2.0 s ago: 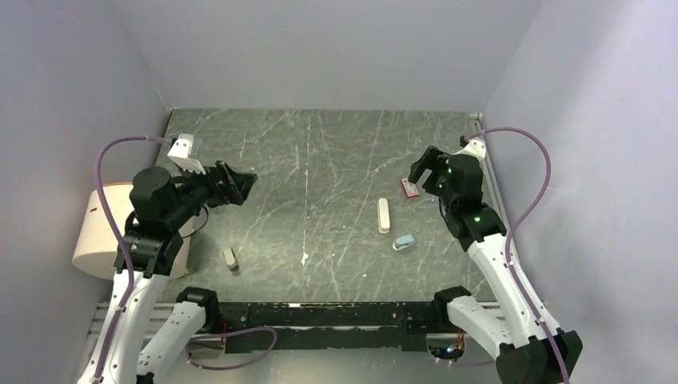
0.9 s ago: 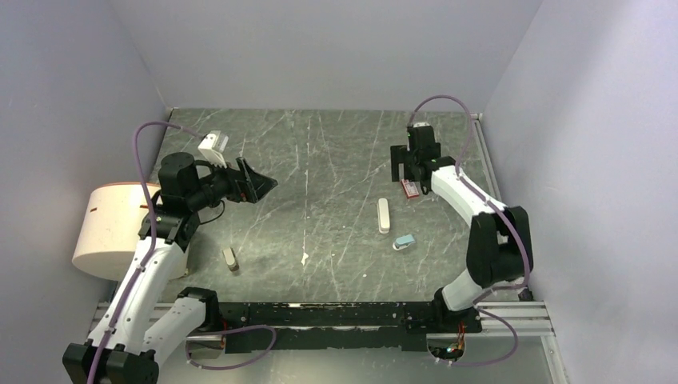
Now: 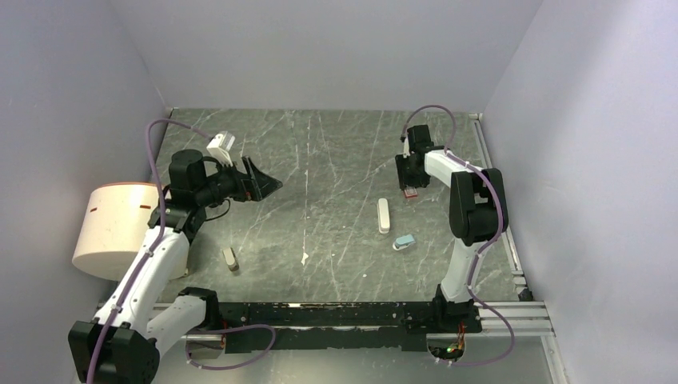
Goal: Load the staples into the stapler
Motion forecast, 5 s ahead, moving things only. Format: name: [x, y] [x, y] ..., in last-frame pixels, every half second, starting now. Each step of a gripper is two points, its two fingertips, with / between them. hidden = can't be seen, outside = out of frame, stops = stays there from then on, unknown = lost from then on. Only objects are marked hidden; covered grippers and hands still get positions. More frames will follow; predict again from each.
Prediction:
red and white staple box sleeve: [409, 188] [387, 187] [351, 192] [337, 196] [335, 198] [333, 200] stops
robot's left gripper: [262, 182]/[281, 183] [276, 182]/[291, 175] [277, 183]/[290, 174] [275, 186]/[289, 176] [288, 192]/[299, 185] [314, 194]/[323, 188] [322, 196]/[325, 194] stops
robot's right gripper: [403, 188]/[414, 187] [382, 187]/[391, 183] [338, 193]/[343, 186] [334, 203]/[342, 189] [340, 206]/[344, 197] [335, 206]/[337, 198] stops

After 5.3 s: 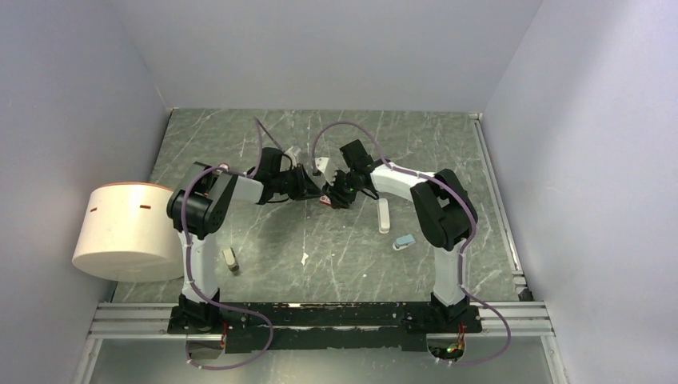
red and white staple box sleeve: [331, 200] [331, 200] [331, 200] [330, 200] [329, 199] [328, 199] [328, 199] [328, 199] [328, 199] [325, 197] [311, 192]
robot's left gripper: [323, 196]/[325, 196] [323, 196]/[325, 195] [323, 197]/[326, 195] [323, 198]/[326, 197] [323, 198]/[326, 196] [323, 198]/[324, 197] [322, 198]/[323, 197] [321, 198]/[324, 196] [321, 197]/[322, 196] [317, 194]/[317, 194] [304, 187]/[304, 187]
robot's right gripper: [332, 206]/[334, 198] [330, 205]/[333, 197] [325, 205]/[328, 195] [322, 206]/[328, 191] [344, 178]/[361, 170] [340, 198]/[351, 199] [341, 198]/[350, 199] [349, 202]/[355, 202] [349, 202]/[350, 202] [352, 197]/[352, 197] [362, 188]/[362, 188]

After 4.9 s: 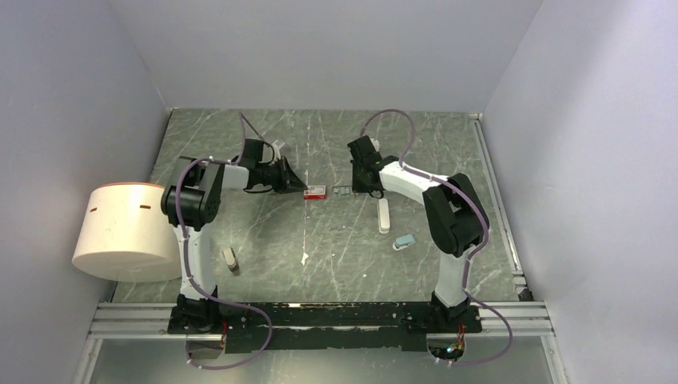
red and white staple box sleeve: [315, 192] [296, 191] [296, 191] [296, 191] [296, 191] hidden [296, 191] stops
robot's left gripper: [307, 189]/[307, 189] [294, 183]/[303, 179] [275, 169]/[292, 164] [282, 211]/[301, 210] [307, 234]/[321, 232] [342, 232]/[355, 230] [355, 228]/[365, 226] [365, 230]/[373, 229] stops
robot's right gripper: [359, 189]/[359, 189] [359, 187]/[371, 188] [371, 175]/[390, 178] [385, 223]/[402, 225] [380, 224]/[391, 225] [380, 228]/[389, 229] stops

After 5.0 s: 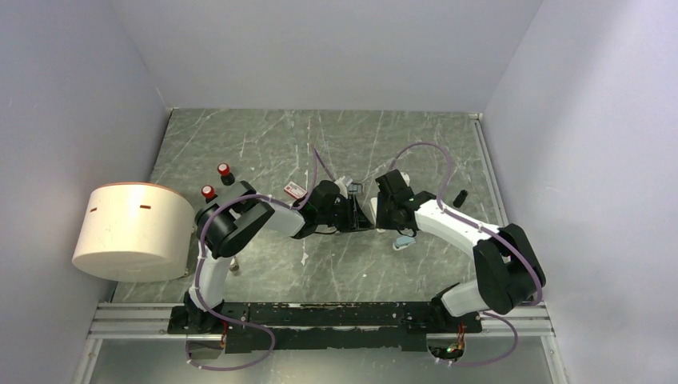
robot's left gripper: [368, 230]/[374, 228] [368, 230]/[372, 229] [367, 230]/[369, 229] [366, 232]/[367, 232] [362, 234]/[364, 233] [359, 235]/[364, 234] [358, 235]/[364, 234] [339, 231]/[353, 231] [300, 194]/[318, 198] [278, 192]/[305, 198] [285, 197]/[312, 204]
robot's right gripper: [379, 225]/[387, 226] [372, 224]/[380, 226] [375, 211]/[382, 213] [376, 188]/[383, 190] [368, 178]/[372, 178] [365, 179]/[372, 181] [367, 195]/[376, 197] [384, 202]/[401, 207] [405, 221]/[420, 231] [400, 234]/[417, 250] [398, 237]/[406, 246]

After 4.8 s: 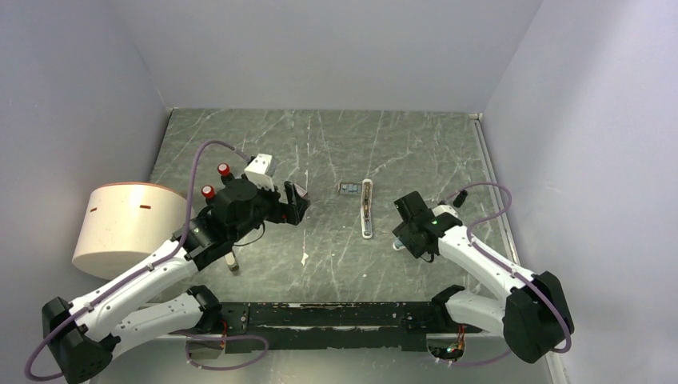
small light blue stapler: [404, 242] [404, 242] [387, 235] [348, 225] [335, 223] stops
robot's left gripper: [281, 194]/[309, 201] [294, 204]/[319, 212] [310, 230]/[330, 231] [319, 234]/[331, 233] [327, 232]/[333, 232] [330, 234]/[331, 235] [329, 233]/[330, 233] [324, 234]/[325, 234] [323, 236]/[324, 236] [327, 231]/[328, 231] [331, 230]/[331, 231]
robot's right gripper: [400, 235]/[410, 247] [399, 242]/[402, 244] [384, 235]/[388, 238] [348, 228]/[352, 230] [335, 227]/[338, 228] [335, 229]/[338, 230] [337, 226]/[341, 227] [344, 216]/[348, 218] [343, 208]/[358, 215] [336, 211]/[352, 219] [334, 211]/[342, 216]

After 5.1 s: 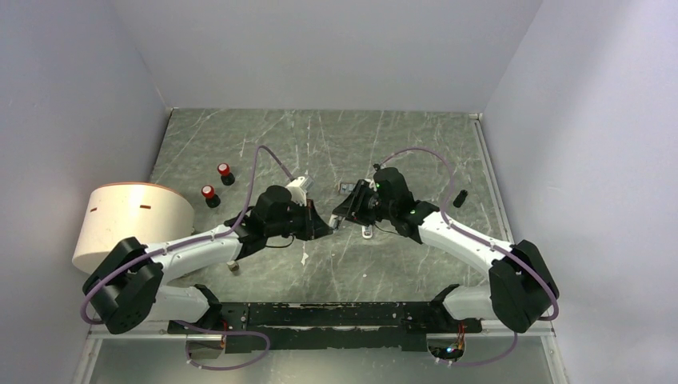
small light blue stapler: [337, 220] [356, 215] [404, 217] [408, 226] stops
small beige stapler: [230, 258] [230, 258] [230, 258] [230, 258] [230, 258] [230, 258] [230, 258] [230, 258] [247, 254] [276, 249] [304, 243]
robot's left gripper: [331, 231]/[332, 231] [318, 230]/[334, 232] [304, 221]/[325, 223] [297, 223]/[319, 225] [294, 223]/[316, 226] [264, 220]/[294, 219] [218, 238]/[248, 226] [213, 255]/[236, 240] [233, 257]/[240, 253] [288, 237]/[295, 237] [302, 241]/[312, 242]
robot's right gripper: [334, 212]/[341, 215] [356, 207]/[363, 210] [403, 215]/[410, 218] [406, 222]/[415, 226] [404, 220]/[419, 226] [411, 201]/[428, 209] [409, 200]/[425, 207] [407, 200]/[422, 206] [407, 199]/[421, 206] [406, 199]/[419, 205] [403, 201]/[415, 207]

